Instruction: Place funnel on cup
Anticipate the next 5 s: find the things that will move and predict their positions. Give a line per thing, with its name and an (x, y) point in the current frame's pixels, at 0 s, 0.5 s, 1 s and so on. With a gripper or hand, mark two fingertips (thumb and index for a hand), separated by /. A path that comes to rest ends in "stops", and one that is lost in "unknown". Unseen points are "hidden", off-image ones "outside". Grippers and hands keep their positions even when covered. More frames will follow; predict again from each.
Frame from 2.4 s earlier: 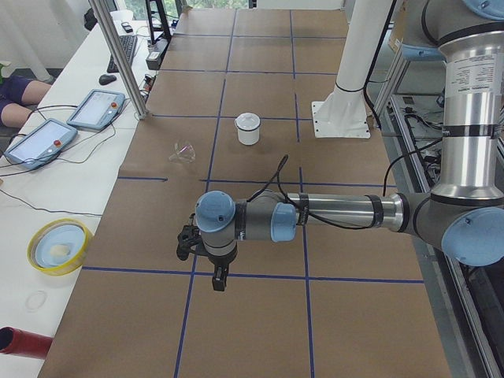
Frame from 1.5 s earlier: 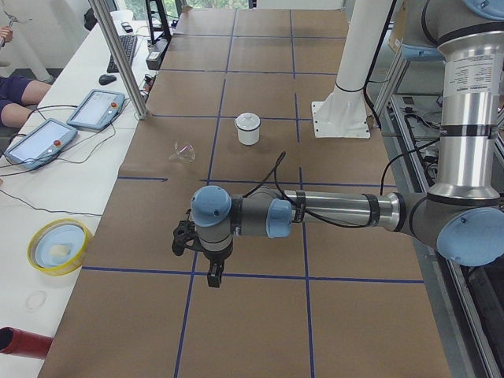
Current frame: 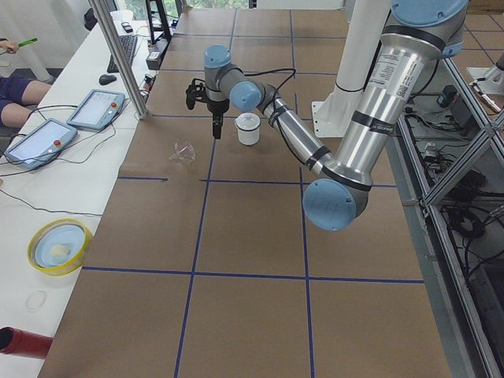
white round lid: (247, 120) (247, 120) (247, 120) (247, 120) (247, 120) (247, 120) (245, 119) (243, 118) (243, 128) (246, 150) (246, 159)
bystander's hand: (15, 44)/(18, 47) (13, 38)/(16, 42) (10, 32)/(14, 36) (9, 27)/(13, 31) outside outside outside outside outside (2, 16)/(4, 20) (4, 27)/(5, 31)
robot's left gripper: (218, 138)/(220, 120) (231, 125)/(233, 108) (243, 120)/(242, 105) (246, 122)/(245, 109) (248, 121)/(248, 112) (249, 121)/(248, 115) (250, 119)/(249, 114) (246, 111)/(245, 106) (245, 129)/(245, 123) (248, 150)/(247, 144) (247, 164)/(247, 158)

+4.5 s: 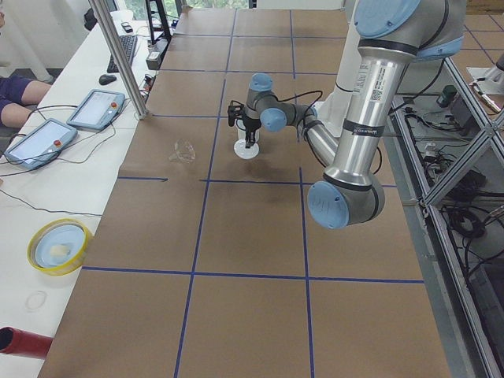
white round lid: (247, 149) (246, 158) (246, 165) stops
clear funnel: (184, 153) (184, 153) (184, 153) (184, 153) (184, 153) (184, 153) (184, 153) (184, 150) (184, 147) (184, 144) (194, 129)
bystander's hand: (2, 15)/(4, 19) (3, 26)/(5, 30) (3, 32)/(5, 35) outside outside outside (9, 29)/(13, 33) (9, 31)/(12, 35) (9, 33)/(12, 37) (9, 35)/(12, 39) (11, 39)/(14, 42)
robot's left gripper: (248, 148)/(247, 142) (247, 163)/(247, 157) (247, 167)/(247, 155) (239, 158)/(237, 142) (224, 141)/(215, 126) (207, 139)/(194, 125) (192, 145)/(178, 131) (188, 152)/(175, 137) (184, 152)/(175, 141) (178, 136)/(178, 136) (186, 116)/(185, 115)

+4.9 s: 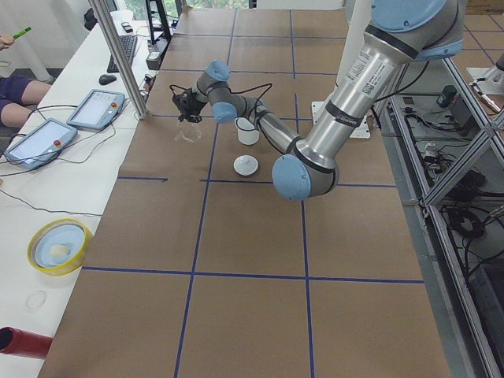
clear funnel: (188, 132) (210, 120) (231, 108) (237, 110) (242, 113) (248, 115) (248, 119) stops
bystander's hand: (12, 38)/(14, 41) (10, 43)/(13, 47) (8, 49)/(11, 53) outside outside outside (2, 39)/(3, 43) (12, 37)/(15, 41) outside outside outside
robot's left gripper: (182, 121)/(181, 120) (206, 107)/(206, 106) (228, 101)/(228, 100) (244, 102)/(244, 101) (249, 104)/(248, 103) (249, 108)/(249, 108) (248, 114)/(247, 107) (252, 109)/(250, 97) (229, 120)/(230, 105) (206, 172)/(213, 155) (207, 242)/(216, 218)

